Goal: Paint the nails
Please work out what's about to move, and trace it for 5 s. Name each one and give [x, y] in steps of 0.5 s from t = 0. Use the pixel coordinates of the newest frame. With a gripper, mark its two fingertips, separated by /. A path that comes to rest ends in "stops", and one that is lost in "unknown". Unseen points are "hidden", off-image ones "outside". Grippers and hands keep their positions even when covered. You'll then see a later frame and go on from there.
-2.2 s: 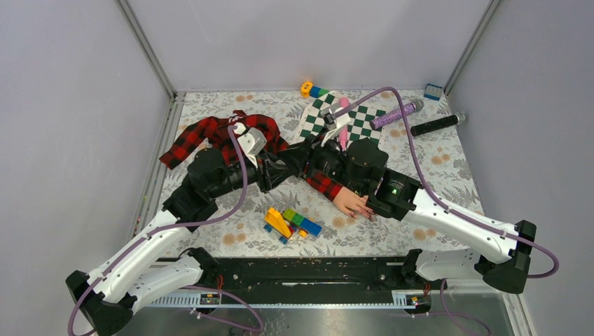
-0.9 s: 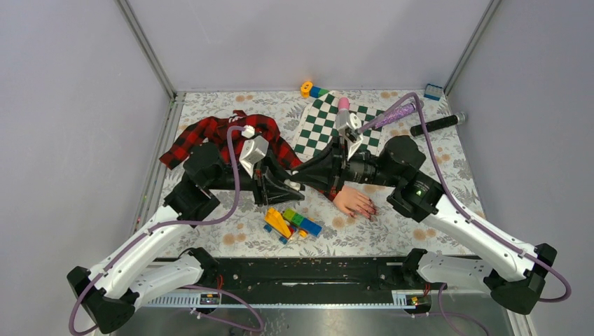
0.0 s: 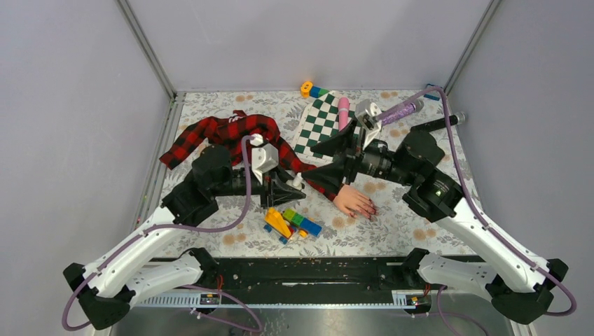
nail polish bottle: [295, 185] [292, 175] [291, 174] [291, 174] [291, 175] [290, 178] [294, 186] [298, 194] [298, 193] [290, 176] [288, 173]
white nail polish brush cap: [299, 177] [297, 170] [296, 169] hidden hidden hidden hidden hidden [305, 189] [298, 170] hidden
robot's left gripper: [305, 188]/[306, 193] [293, 179]/[296, 185] [292, 178]/[295, 183] [292, 177]/[295, 182] [291, 177]/[294, 182] [292, 182]/[295, 187] [304, 192]/[305, 197] [310, 206]/[309, 212] [307, 201]/[307, 207] [296, 175]/[299, 180] [290, 168]/[294, 172]
robot's right gripper: [302, 171]/[311, 147] [296, 162]/[309, 158] [291, 165]/[299, 166] [288, 169]/[294, 169] [288, 171]/[292, 171] [290, 175]/[293, 174] [298, 181]/[300, 178] [307, 195]/[307, 190] [311, 182]/[321, 159] [303, 164]/[312, 158] [291, 161]/[299, 159]

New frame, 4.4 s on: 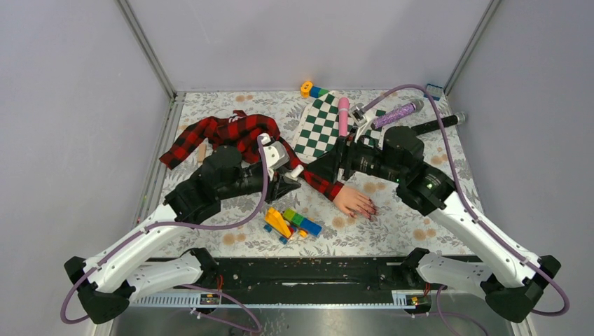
nail polish bottle: [291, 176] [289, 173] [287, 170] [285, 168] [287, 174] [291, 193] [292, 199] [291, 182] [282, 166] stops
white nail polish brush cap: [298, 170] hidden hidden hidden hidden [294, 184] [296, 191] [296, 176] [288, 161] hidden hidden
robot's left gripper: [298, 178]/[300, 183] [291, 168]/[294, 173] [290, 168]/[293, 173] [290, 168]/[294, 173] [296, 175]/[298, 180] [303, 201]/[302, 206] [304, 209]/[302, 214] [299, 182]/[300, 188] [285, 167]/[289, 172] stops
robot's right gripper: [306, 165]/[317, 158] [292, 162]/[300, 160] [283, 162]/[289, 161] [285, 157]/[288, 157] [286, 163]/[289, 161] [289, 190]/[289, 185] [290, 199]/[288, 193] [308, 150]/[317, 137] [294, 155]/[302, 153] [279, 158]/[287, 158] [282, 159]/[284, 159]

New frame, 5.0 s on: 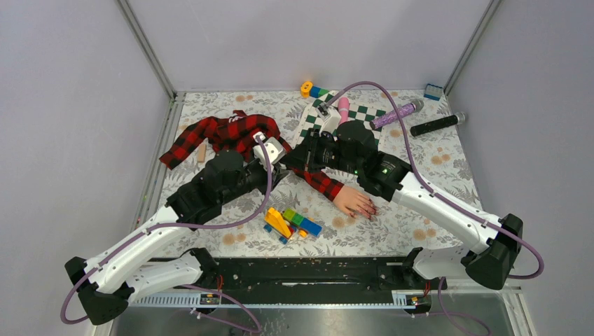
nail polish bottle: [281, 166] [287, 173] [292, 182] [295, 193] [294, 189] [284, 171] [282, 168] [281, 166] [282, 168] [285, 181] [289, 196]
white nail polish brush cap: hidden hidden [297, 174] [301, 185] [298, 183] [289, 164] hidden hidden hidden [289, 173] [292, 187]
robot's left gripper: [285, 167]/[288, 171] [294, 171]/[297, 176] [304, 189]/[305, 195] [307, 201]/[306, 206] [304, 195]/[304, 201] [290, 172]/[293, 177] [285, 168]/[288, 173] [283, 168]/[287, 172] [284, 171]/[288, 175] [300, 186]/[301, 192] [303, 204]/[301, 210]
robot's right gripper: [283, 159]/[283, 159] [289, 162]/[291, 161] [296, 179]/[296, 176] [297, 189]/[297, 185] [300, 181]/[303, 152] [310, 139]/[322, 134] [282, 155]/[292, 155] [277, 156]/[284, 156] [281, 159]/[282, 159] [286, 173]/[287, 170] [287, 190]/[286, 187]

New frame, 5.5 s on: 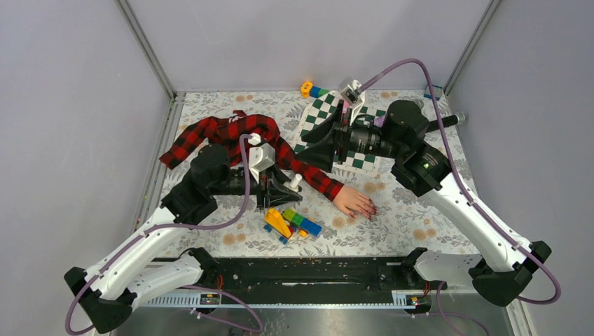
nail polish bottle: [293, 186] [284, 172] [280, 168] [281, 170] [292, 191] [290, 183] [284, 169] [286, 175] [296, 199] [291, 184] [284, 170]
white nail polish brush cap: [297, 178] [291, 166] hidden hidden [296, 182] hidden hidden [290, 167] [299, 189] [294, 175] [288, 161]
robot's left gripper: [303, 191]/[303, 196] [287, 171]/[290, 175] [285, 169]/[288, 173] [286, 170]/[290, 174] [306, 199]/[304, 205] [299, 180]/[301, 185] [292, 171]/[295, 175] [293, 176]/[296, 181] [307, 206]/[306, 212] [304, 190]/[305, 196] [290, 170]/[293, 174]
robot's right gripper: [294, 155]/[301, 138] [289, 151]/[299, 149] [275, 164]/[283, 163] [278, 162]/[281, 162] [290, 189]/[288, 184] [289, 162]/[296, 148] [283, 161]/[290, 156] [285, 162]/[286, 162] [294, 192]/[294, 189] [298, 183]/[303, 160] [290, 163]/[300, 156]

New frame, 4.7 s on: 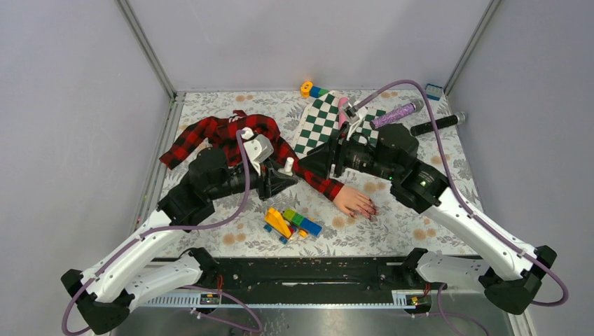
nail polish bottle: [287, 173] [282, 168] [283, 170] [289, 178] [293, 188] stops
white nail polish brush cap: [290, 163] [286, 158] hidden [293, 170] [302, 173] [310, 166] [307, 163] [304, 166] stops
robot's left gripper: [295, 174]/[298, 179] [289, 170]/[293, 174] [289, 170]/[293, 174] [297, 177]/[299, 182] [304, 195]/[304, 201] [304, 195]/[304, 201] [305, 196]/[305, 201] [305, 194]/[305, 200] stops
robot's right gripper: [298, 161]/[307, 152] [283, 162]/[291, 158] [278, 159]/[283, 157] [285, 164]/[286, 162] [296, 177]/[296, 174] [306, 164]/[307, 161] [302, 162]/[303, 159] [298, 166]/[299, 164] stops

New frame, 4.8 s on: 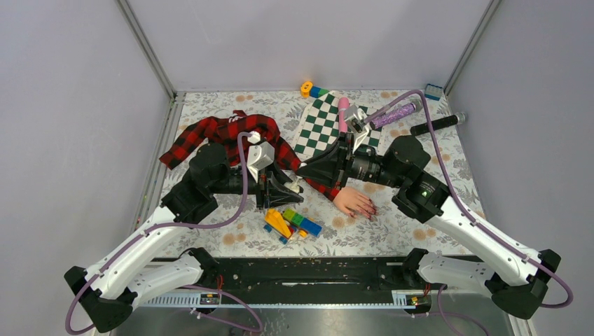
nail polish bottle: [294, 187] [292, 184] [291, 182] [288, 177] [286, 173] [287, 172] stops
white nail polish brush cap: [303, 167] [301, 172] [307, 167] [318, 166] [331, 178] [340, 189] hidden hidden hidden hidden hidden
robot's left gripper: [304, 192]/[304, 197] [303, 188]/[303, 194] [302, 187]/[303, 192] [302, 185]/[303, 190] [295, 176]/[297, 181] [295, 176]/[297, 181] [297, 177]/[299, 181] stops
robot's right gripper: [297, 168]/[297, 166] [296, 174]/[297, 171] [301, 168]/[302, 165] [308, 160]/[309, 158] [328, 173]/[330, 172] [343, 195]/[345, 194] [350, 196]/[353, 195] [354, 201]/[357, 201] stops

